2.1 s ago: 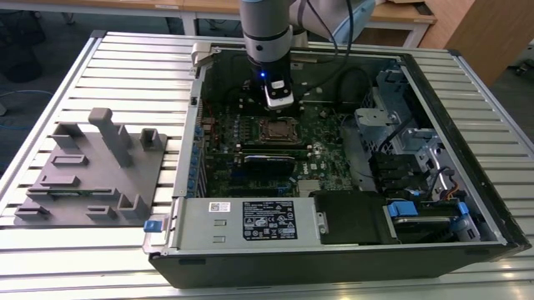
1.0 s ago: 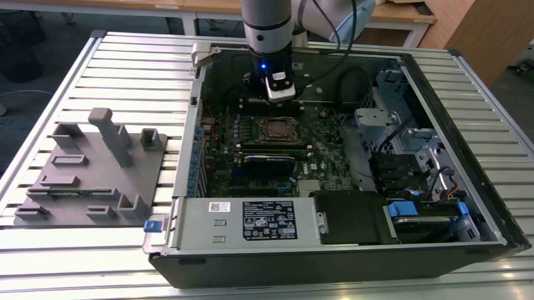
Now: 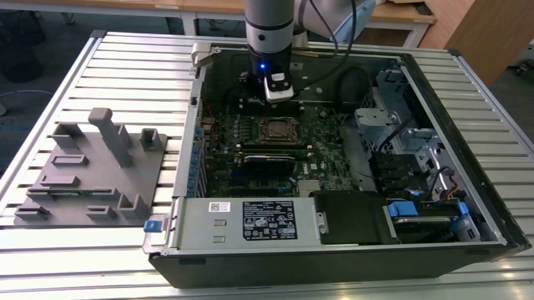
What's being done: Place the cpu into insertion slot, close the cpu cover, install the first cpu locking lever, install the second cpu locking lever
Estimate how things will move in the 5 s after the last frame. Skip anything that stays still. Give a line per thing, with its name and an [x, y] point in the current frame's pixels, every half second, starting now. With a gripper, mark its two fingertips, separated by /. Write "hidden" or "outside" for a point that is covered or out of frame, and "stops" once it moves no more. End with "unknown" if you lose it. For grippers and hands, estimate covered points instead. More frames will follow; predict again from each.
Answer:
gripper: [270, 113]/[270, 113] [270, 113]/[270, 113] [271, 113]/[271, 113] [271, 114]/[271, 114] [273, 115]/[273, 115] [276, 116]/[276, 116] [277, 118]/[276, 118] [277, 121]/[277, 121] [277, 122]/[277, 122] [279, 123]/[279, 123] [280, 126]/[280, 126]

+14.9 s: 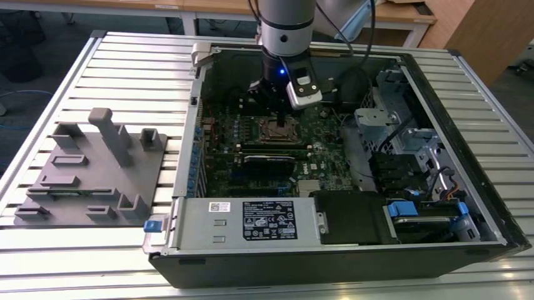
gripper: [282, 125]/[282, 125] [282, 127]/[282, 127] [282, 127]/[282, 127] [282, 127]/[282, 127] [282, 127]/[282, 127] [282, 127]/[282, 127] [282, 129]/[282, 129] [280, 131]/[280, 131] [277, 133]/[277, 133] [275, 136]/[275, 136] [275, 138]/[275, 138]

